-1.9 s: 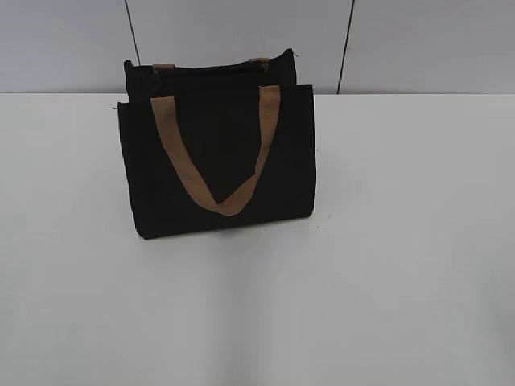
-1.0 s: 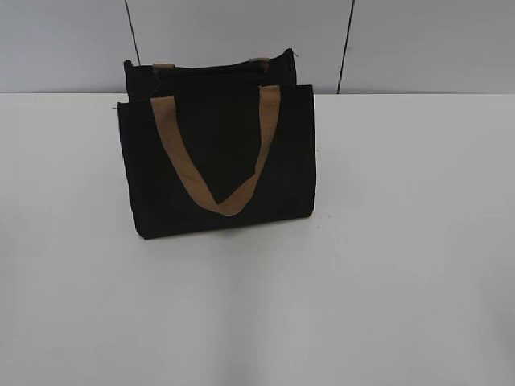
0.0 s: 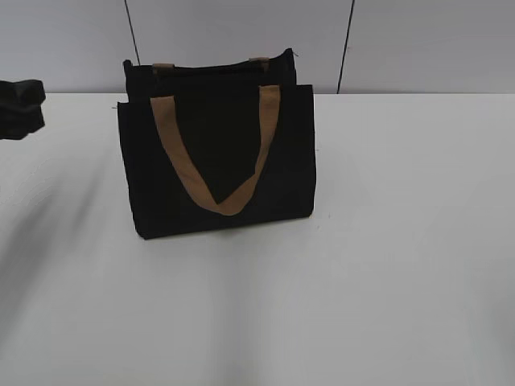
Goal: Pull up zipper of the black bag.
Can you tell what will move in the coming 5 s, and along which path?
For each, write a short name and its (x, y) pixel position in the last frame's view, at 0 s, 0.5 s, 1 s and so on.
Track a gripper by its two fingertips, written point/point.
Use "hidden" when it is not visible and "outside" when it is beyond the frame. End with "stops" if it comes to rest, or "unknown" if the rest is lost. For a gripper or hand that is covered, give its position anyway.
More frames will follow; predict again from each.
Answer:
silver zipper pull with ring: hidden hidden hidden hidden hidden hidden hidden (104, 55) (128, 64) stops
robot's left gripper: outside/(33, 89) (51, 131)/(82, 134) (104, 148)/(124, 156) (134, 165)/(148, 175) (142, 156)/(152, 164) (152, 157)/(157, 161) (118, 122)/(119, 123) (80, 38)/(82, 39) (86, 16)/(88, 17) (88, 19)/(89, 20) (88, 21)/(89, 22)
robot's right gripper: outside outside outside outside outside outside outside outside outside outside (418, 172)/(442, 138)

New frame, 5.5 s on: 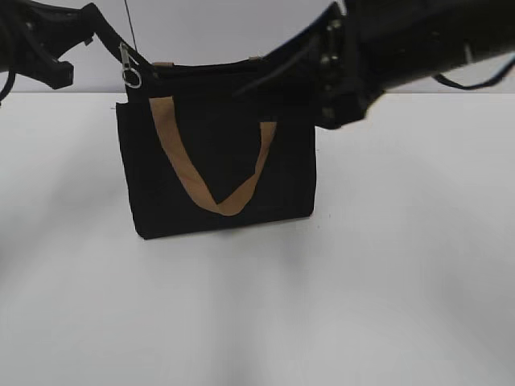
robot's left gripper: (88, 22)/(89, 23) (88, 22)/(89, 23) (88, 22)/(89, 23) (88, 22)/(89, 23) (88, 22)/(89, 23) (88, 22)/(89, 23) (88, 22)/(89, 23) (88, 22)/(89, 23) (88, 22)/(89, 23) (88, 22)/(89, 23) (76, 41)/(77, 42)
robot's right gripper: (243, 108)/(261, 76) (154, 81)/(175, 61) (129, 91)/(144, 77) (132, 88)/(148, 76) (126, 80)/(139, 71) (136, 73)/(139, 71) (139, 84)/(139, 84) (129, 93)/(147, 76) (120, 87)/(140, 71) (121, 80)/(138, 67) (132, 72)/(132, 72)

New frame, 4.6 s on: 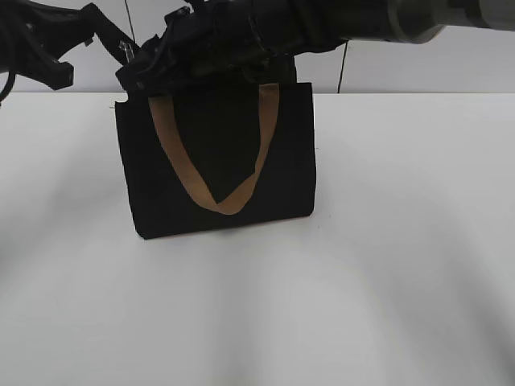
silver zipper pull with ring: (132, 63) (132, 62) (142, 64) (185, 61) (231, 62) (264, 62) (272, 73) (268, 77) stops
robot's left gripper: (88, 22)/(89, 23) (70, 50)/(72, 51) (68, 55)/(69, 56) (70, 69)/(71, 70) (57, 80)/(58, 81) (53, 80)/(55, 81) (70, 80)/(84, 86) (31, 121)/(69, 125) outside/(9, 115) outside outside
robot's right gripper: (125, 77)/(135, 69) (135, 71)/(135, 71) (152, 70)/(152, 70) (194, 67)/(194, 67) (233, 70)/(233, 70) (281, 64)/(281, 64) (274, 73)/(290, 64) (290, 74)/(321, 65) (312, 72)/(346, 65) (362, 119)/(400, 108) (450, 247)/(489, 214)

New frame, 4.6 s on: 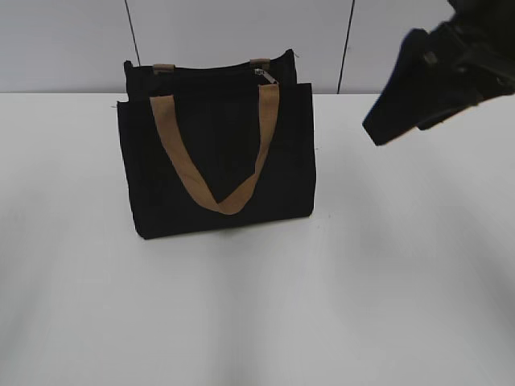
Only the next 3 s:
robot's right gripper: (373, 134)/(411, 122) (460, 262)/(499, 225) outside outside stops

